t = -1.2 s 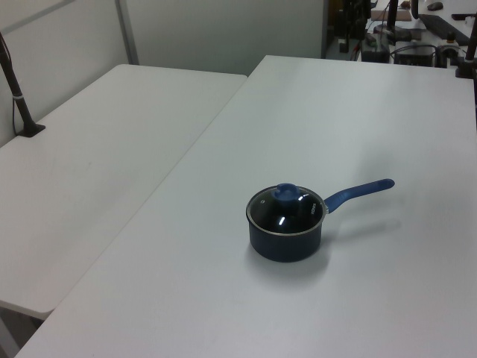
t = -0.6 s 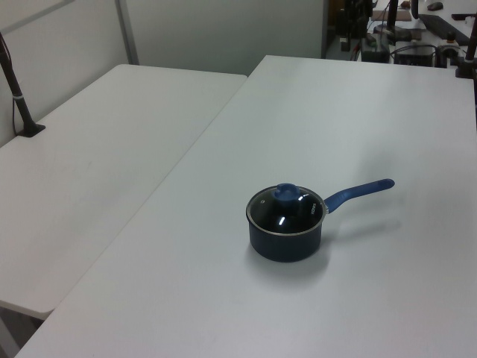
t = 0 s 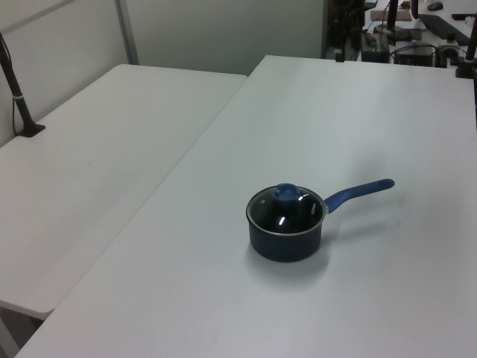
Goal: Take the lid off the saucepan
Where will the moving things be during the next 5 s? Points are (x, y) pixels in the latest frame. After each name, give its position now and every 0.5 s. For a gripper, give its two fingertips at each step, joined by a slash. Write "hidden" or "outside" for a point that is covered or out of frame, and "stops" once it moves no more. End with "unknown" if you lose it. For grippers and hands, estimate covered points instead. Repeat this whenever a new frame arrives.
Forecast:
glass lid with blue knob: (286, 208) (286, 208) (286, 208) (286, 208) (286, 208) (286, 208) (286, 208) (288, 198) (292, 179) (298, 146) (312, 100)
gripper: (355, 48)/(341, 62) (325, 80)/(314, 94) (300, 111)/(285, 126) (289, 171)/(274, 192) (289, 183)/(276, 205) (289, 188)/(277, 208) (288, 190)/(278, 207) (288, 187)/(279, 203) (294, 160)/(284, 176) (299, 130)/(289, 144) (317, 77)/(308, 86)

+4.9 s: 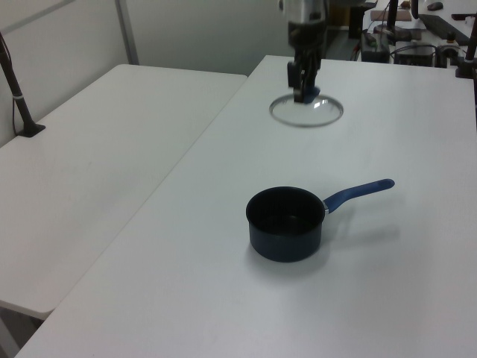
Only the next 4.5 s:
glass lid with blue knob: (306, 108) (327, 78) (322, 106) (317, 134) (314, 149) stops
gripper: (310, 90)/(300, 101) (331, 62)/(323, 70) (326, 92)/(318, 101) (319, 122)/(312, 132) (316, 137)/(309, 148) (317, 137)/(309, 149) (318, 131)/(307, 147) (330, 85)/(318, 100) (356, 45)/(343, 58) (358, 48)/(344, 61)

